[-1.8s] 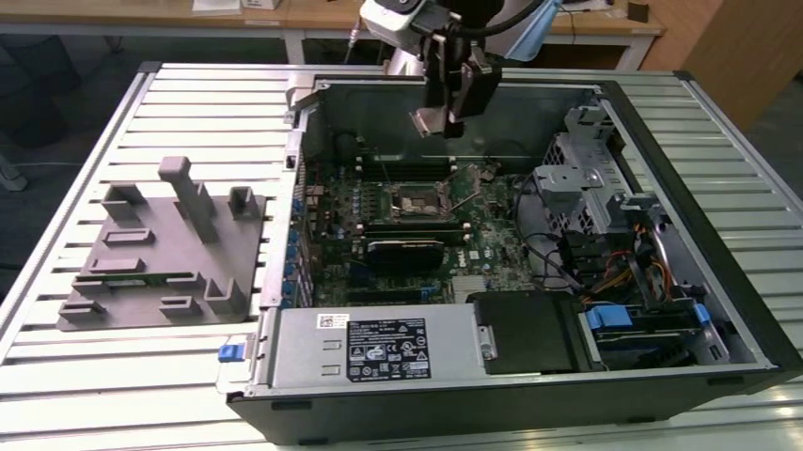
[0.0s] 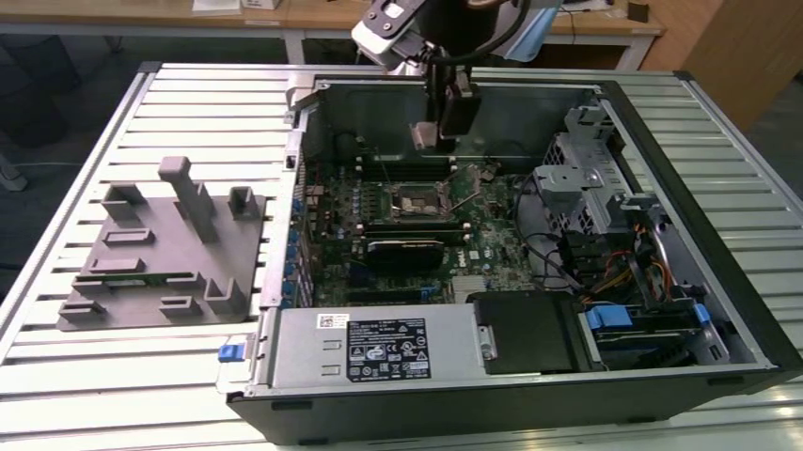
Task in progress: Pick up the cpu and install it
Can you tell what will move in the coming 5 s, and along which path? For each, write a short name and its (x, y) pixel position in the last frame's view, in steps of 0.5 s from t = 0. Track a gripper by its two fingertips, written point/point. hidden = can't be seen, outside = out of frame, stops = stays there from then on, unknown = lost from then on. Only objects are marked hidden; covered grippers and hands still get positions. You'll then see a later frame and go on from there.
square silver CPU: (429, 134) (428, 137) (428, 139) (427, 142) (427, 144) (426, 147) (425, 150) (424, 152) (423, 156) (422, 159) (420, 163)
gripper: (442, 159)/(434, 133) (440, 161)/(434, 135) (439, 160)/(432, 135) (437, 162)/(431, 137) (436, 166)/(430, 141) (435, 168)/(430, 143) (435, 171)/(429, 146) (434, 173)/(428, 149) (432, 175)/(426, 151) (429, 179)/(423, 155) (427, 183)/(422, 159)

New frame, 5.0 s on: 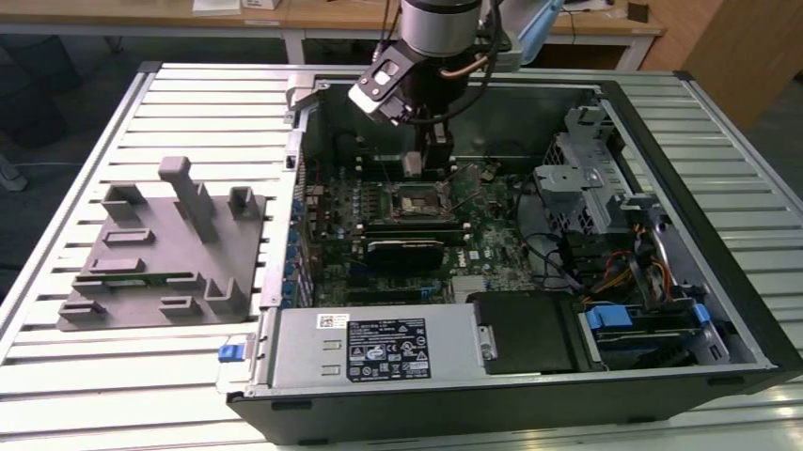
square silver CPU: (420, 163) (419, 166) (419, 171) (419, 175) (419, 177) (419, 179) (419, 182) (419, 184) stops
gripper: (427, 183)/(422, 159) (427, 187)/(421, 163) (426, 191)/(421, 168) (426, 194)/(420, 171) (425, 197)/(420, 173) (425, 200)/(420, 176) (425, 203)/(419, 179) stops

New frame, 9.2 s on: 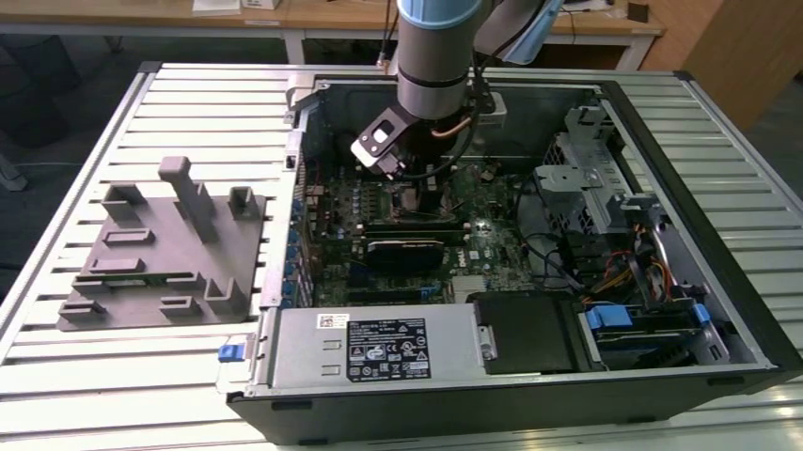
gripper: (422, 218)/(419, 195) (422, 218)/(419, 195) (422, 219)/(418, 192) (423, 216)/(419, 189) (422, 208)/(419, 193) (421, 203)/(420, 195) (420, 197)/(420, 197) (421, 194)/(421, 194) (421, 192)/(421, 191) stops

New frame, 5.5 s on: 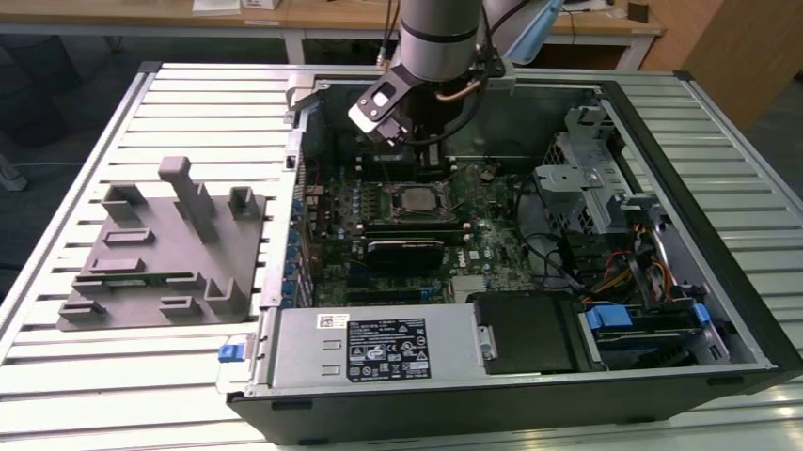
gripper: (421, 186)/(421, 186) (422, 184)/(422, 184) (422, 179)/(422, 179) (423, 176)/(423, 175) (423, 172)/(423, 171) (423, 170)/(423, 170) (424, 174)/(424, 174) (428, 175)/(428, 174) (442, 174)/(442, 174) (445, 172)/(444, 172) (448, 171)/(448, 171)

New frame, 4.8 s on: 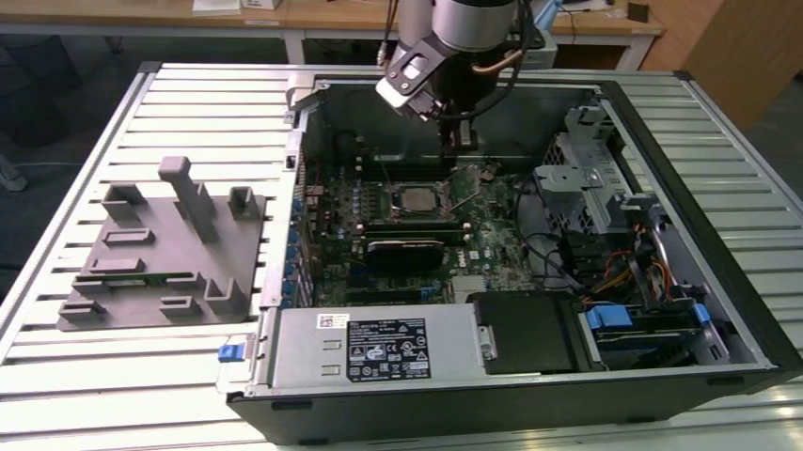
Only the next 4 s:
gripper: (446, 171)/(446, 171) (453, 172)/(453, 172) (457, 174)/(457, 173) (459, 175)/(458, 175) (463, 175)/(463, 175) (469, 176)/(469, 175) stops

